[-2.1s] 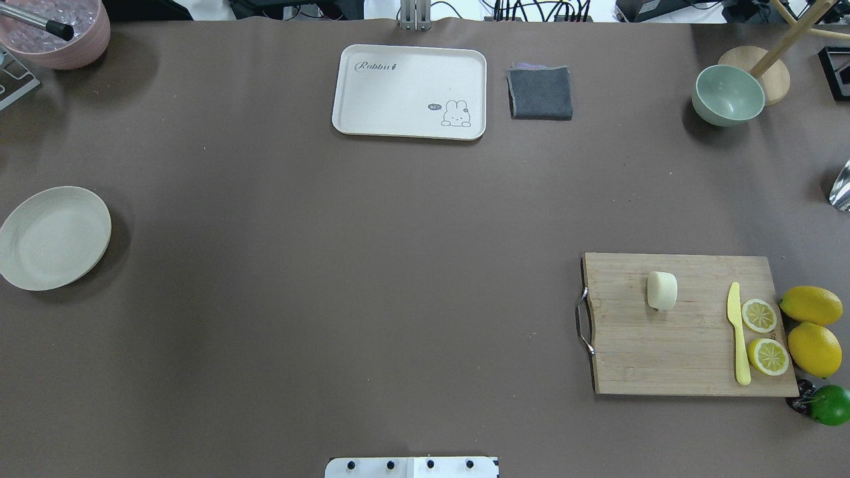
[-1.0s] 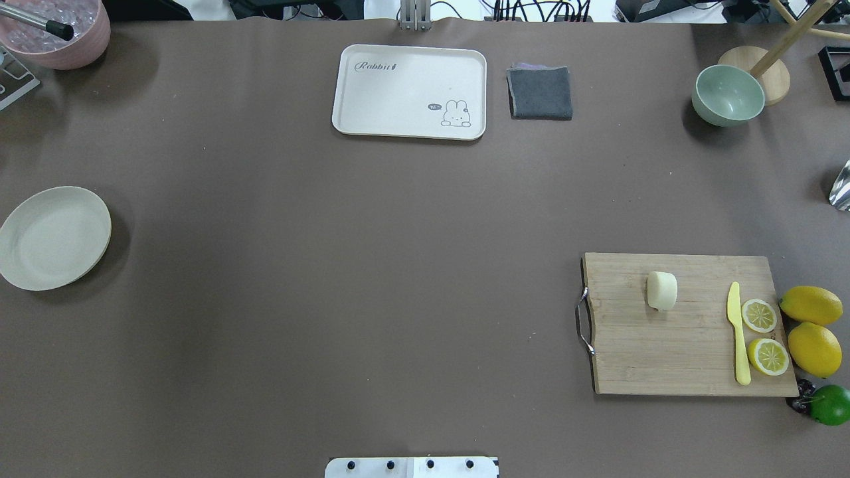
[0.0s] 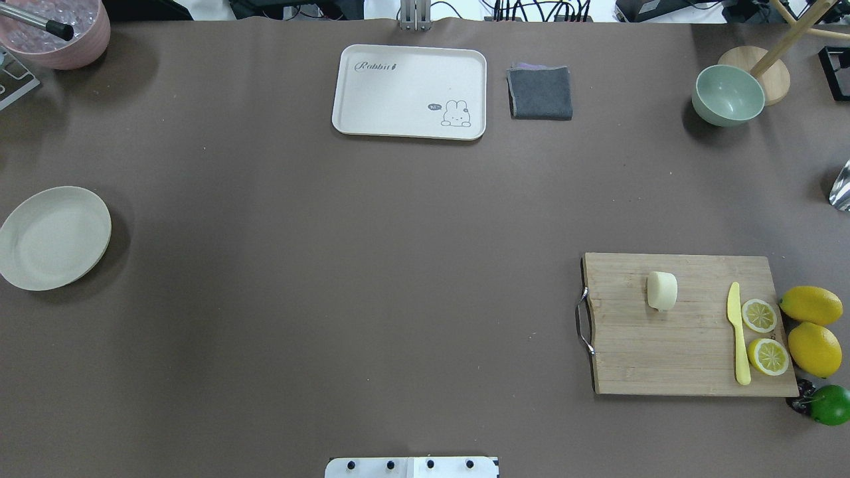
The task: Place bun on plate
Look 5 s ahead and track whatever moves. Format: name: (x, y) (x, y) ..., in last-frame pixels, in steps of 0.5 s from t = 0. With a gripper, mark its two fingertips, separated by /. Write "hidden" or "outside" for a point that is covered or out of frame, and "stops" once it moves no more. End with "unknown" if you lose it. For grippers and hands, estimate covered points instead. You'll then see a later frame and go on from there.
robot's left gripper: outside outside outside outside outside/(11, 207) outside/(13, 227) outside/(17, 237) outside/(12, 238) outside/(13, 235) (8, 230)/(10, 232) (20, 220)/(21, 222)
robot's right gripper: (844, 62)/outside (841, 59)/outside (832, 63)/outside (814, 71)/outside (796, 87)/(847, 83) (791, 96)/(842, 91) (787, 98)/(837, 93) (778, 103)/(828, 98) stops

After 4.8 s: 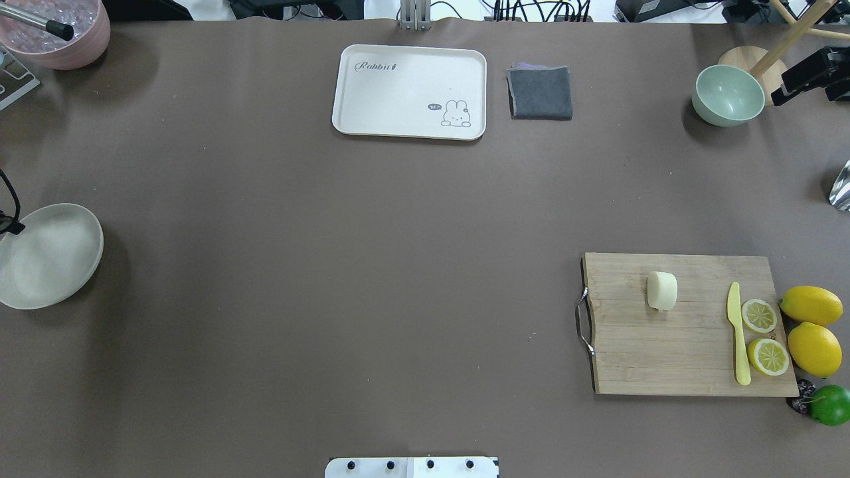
round cream plate: (46, 256) (68, 228) (150, 163) (302, 154) (389, 216) (409, 242) (414, 259) (413, 267) stops
robot's left gripper: (17, 229)/(18, 231) (26, 181)/(28, 182) (115, 116)/(116, 117) (263, 139)/(265, 139) (337, 201)/(338, 201) (357, 239)/(359, 239) (355, 249)/(369, 252) (310, 184)/(354, 192) (231, 102)/(275, 109) (206, 89)/(251, 96) (195, 95)/(240, 101)
robot's right gripper: (776, 100)/(827, 94) (766, 105)/(816, 100) (745, 117)/(793, 111) (728, 120)/(776, 115) (725, 127)/(773, 121) (718, 122)/(766, 113) (699, 122)/(746, 111) (680, 132)/(726, 119) (639, 204)/(686, 194) (637, 261)/(685, 248) (649, 283)/(698, 271)

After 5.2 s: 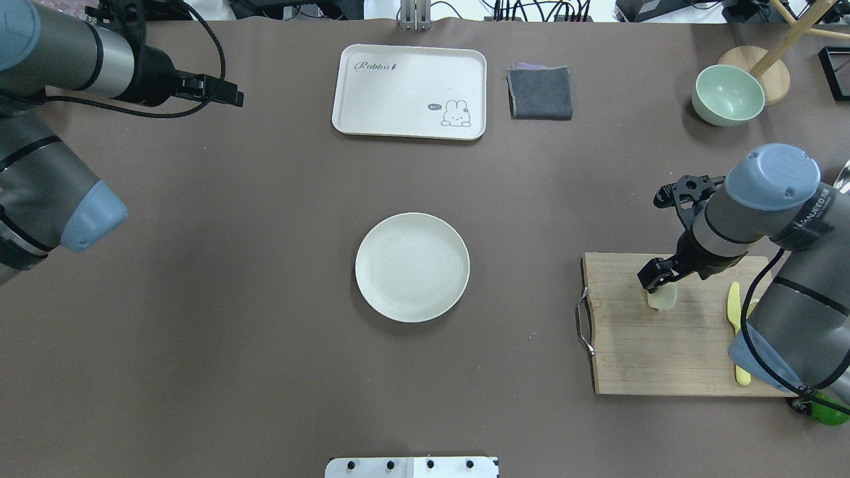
white steamed bun: (661, 289) (661, 291) (660, 291) (624, 262) (569, 234) (500, 219) (443, 247) (421, 268) (420, 269) (431, 259) (433, 258)
robot's left gripper: (194, 95)/(240, 101) (194, 90)/(241, 97) (202, 95)/(249, 101) (219, 105)/(267, 112) (240, 124)/(286, 131) (251, 130)/(297, 136) (249, 125)/(295, 130) (238, 124)/(285, 129) (222, 114)/(269, 118) (201, 84)/(250, 87) (182, 61)/(231, 63)
robot's right gripper: (649, 288)/(698, 275) (645, 293)/(691, 280) (652, 292)/(671, 287) (636, 268)/(644, 266) (560, 220)/(566, 220) (500, 214)/(505, 214) (442, 244)/(447, 242) (415, 270)/(420, 268) (401, 273)/(428, 263) (388, 270)/(434, 254) (379, 253)/(428, 237)

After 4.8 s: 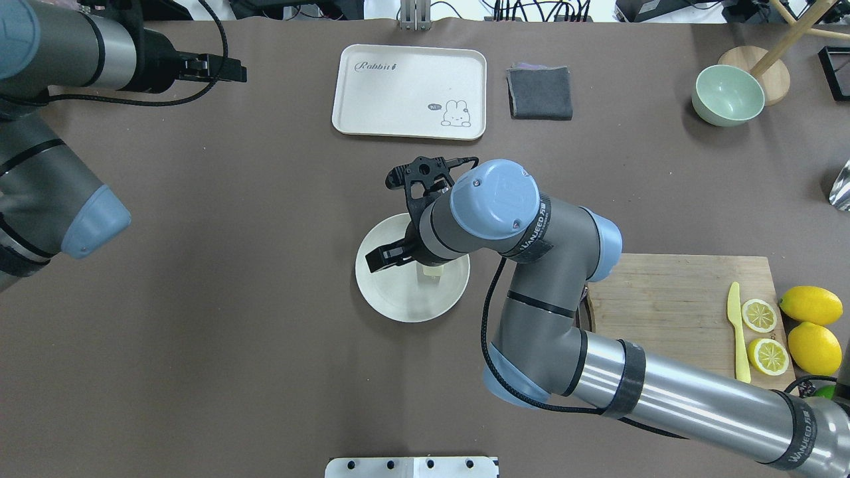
robot's left gripper: (194, 73)/(243, 75) (111, 16)/(164, 18) outside outside outside outside outside outside outside outside outside
robot's right gripper: (381, 264)/(429, 248) (398, 205)/(448, 193) (501, 132)/(546, 117) (608, 86)/(653, 67) (727, 70)/(773, 52) (800, 76)/outside (845, 79)/outside outside outside outside (847, 72)/outside

